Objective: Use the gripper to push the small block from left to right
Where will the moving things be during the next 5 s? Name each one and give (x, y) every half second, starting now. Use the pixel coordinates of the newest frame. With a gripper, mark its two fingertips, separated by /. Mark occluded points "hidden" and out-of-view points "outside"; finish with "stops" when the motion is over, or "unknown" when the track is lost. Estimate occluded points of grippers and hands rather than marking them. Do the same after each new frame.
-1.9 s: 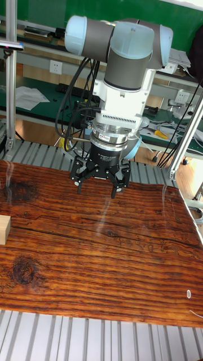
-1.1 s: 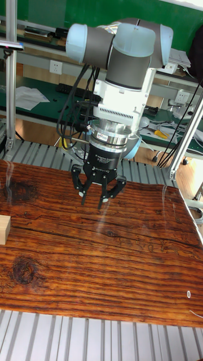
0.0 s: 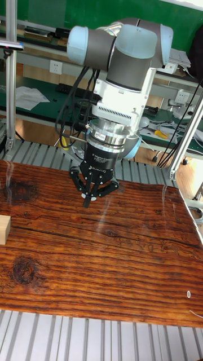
black two-finger gripper: (84, 207)/(87, 207) (97, 209)/(100, 210) (89, 207)/(91, 207) (74, 204)/(77, 204) (58, 201)/(60, 201) (31, 201)/(34, 202) (5, 202)/(8, 202) (1, 202)/(4, 202) outside outside outside

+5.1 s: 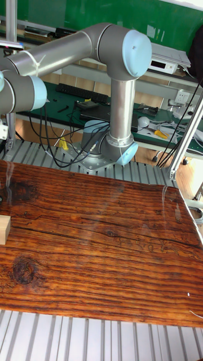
small wooden block: (2, 229) (2, 229) (2, 229) (2, 229) (2, 229) (2, 229) (2, 229) (3, 230) (4, 230) (6, 231) (9, 232)

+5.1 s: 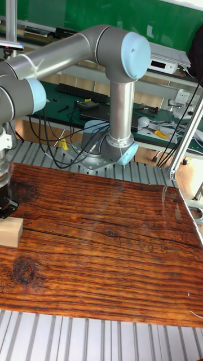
small wooden block: (9, 232) (14, 233) (19, 235) (25, 237) (31, 239) (39, 242) (45, 243) (51, 244) (56, 244) (61, 245) (61, 245)
black two-finger gripper: outside (1, 226)/(2, 226) (4, 228)/(7, 228) (10, 230)/(12, 230) (17, 232)/(19, 233) (25, 234)/(27, 234) (31, 235)/(34, 235) (38, 236)/(40, 236) (44, 236)/(46, 236) (49, 236)/(51, 236) (48, 237)/(50, 237)

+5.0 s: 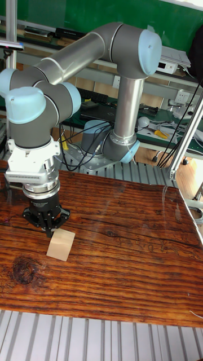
small wooden block: (61, 245) (61, 245) (61, 245) (61, 245) (61, 245) (61, 245) (61, 245) (67, 246) (74, 248) (83, 250) (93, 252)
black two-finger gripper: (48, 237)/(50, 237) (45, 236)/(48, 236) (33, 235)/(36, 235) (22, 234)/(24, 235) (20, 235)/(22, 236) (27, 240)/(30, 240) (35, 245)/(38, 245) (46, 246)/(48, 246) (56, 247)/(58, 247) (67, 248)/(69, 248) (78, 249)/(81, 250)

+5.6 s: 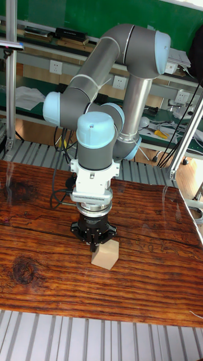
small wooden block: (106, 254) (112, 255) (119, 257) (128, 258) (136, 260) (142, 261) (149, 262) (154, 264) (158, 265) (159, 265) (160, 265)
black two-finger gripper: (91, 251)/(94, 252) (98, 252)/(100, 252) (106, 253)/(108, 254) (114, 255)/(117, 255) (122, 256)/(125, 257) (129, 257)/(132, 257) (136, 257)/(139, 257) (142, 258)/(145, 258) (146, 259)/(149, 259) (146, 260)/(148, 259) (144, 260)/(146, 260)

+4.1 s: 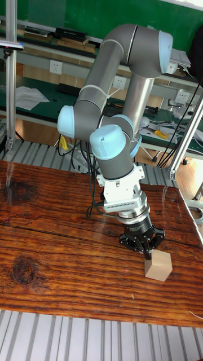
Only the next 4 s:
black two-finger gripper: (147, 259)/(150, 259) (145, 260)/(148, 259) (143, 260)/(146, 260) (129, 262)/(132, 262) (111, 265)/(114, 265) (93, 267)/(96, 268) (85, 260)/(88, 261) (78, 253)/(81, 254) (75, 251)/(78, 251)

